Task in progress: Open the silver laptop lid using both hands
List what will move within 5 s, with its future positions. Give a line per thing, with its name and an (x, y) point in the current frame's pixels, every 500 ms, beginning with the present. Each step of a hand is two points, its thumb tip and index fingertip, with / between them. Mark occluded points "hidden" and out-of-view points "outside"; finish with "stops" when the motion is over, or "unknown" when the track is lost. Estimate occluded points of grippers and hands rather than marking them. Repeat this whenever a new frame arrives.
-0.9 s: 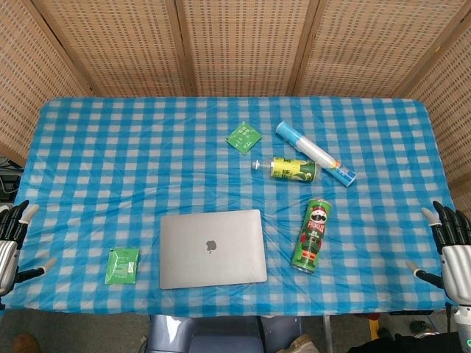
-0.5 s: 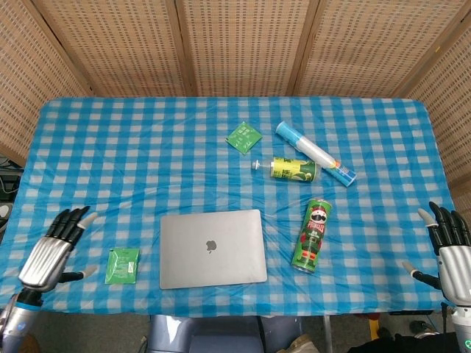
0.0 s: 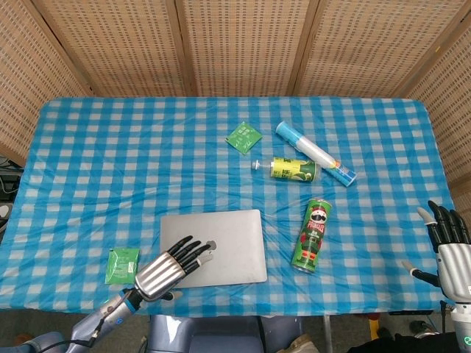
silver laptop: (213, 249) (213, 249) (213, 249) (213, 249) (213, 244) (213, 234) (212, 222) (210, 210) (209, 204) stops
left robot hand: (181, 293)/(213, 256) (205, 290)/(237, 256) (213, 289)/(244, 254) (214, 288)/(244, 254) (214, 283)/(243, 251) (214, 268)/(241, 241) (213, 245)/(235, 218) (209, 216)/(225, 186) (208, 205)/(219, 182) (209, 204)/(217, 185) (210, 204)/(219, 186)
right robot hand: (403, 261)/(418, 208) (402, 261)/(417, 208) (401, 261)/(415, 208) (403, 260)/(417, 207) (403, 260)/(417, 207) (402, 261)/(416, 207) (400, 261)/(415, 208) (397, 262)/(408, 210) (378, 261)/(379, 214) (321, 256)/(305, 218) (283, 248)/(268, 224)

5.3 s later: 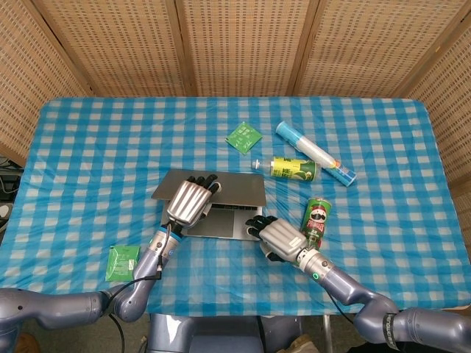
silver laptop: (211, 204) (211, 204) (208, 201) (208, 201) (209, 201) (208, 198) (208, 194) (208, 191) (209, 189) (210, 186) (210, 185)
left robot hand: (211, 204)/(220, 187) (210, 201)/(219, 185) (205, 199)/(217, 175) (199, 193)/(214, 160) (188, 174)/(200, 140) (182, 160)/(194, 126) (181, 151)/(191, 117) (181, 146)/(192, 112) (180, 143)/(189, 109) (175, 138)/(183, 105) (176, 137)/(185, 103)
right robot hand: (261, 243)/(247, 228) (249, 236)/(241, 227) (255, 239)/(244, 229) (255, 240)/(246, 230) (256, 240)/(246, 231) (254, 241)/(244, 232) (249, 241)/(240, 233) stops

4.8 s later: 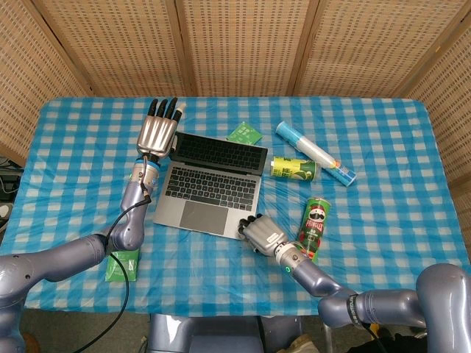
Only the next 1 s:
left robot hand: (177, 137)/(185, 104) (176, 137)/(185, 102) (160, 132)/(171, 94)
right robot hand: (247, 238)/(239, 231) (250, 240)/(241, 232) (249, 230)/(238, 221)

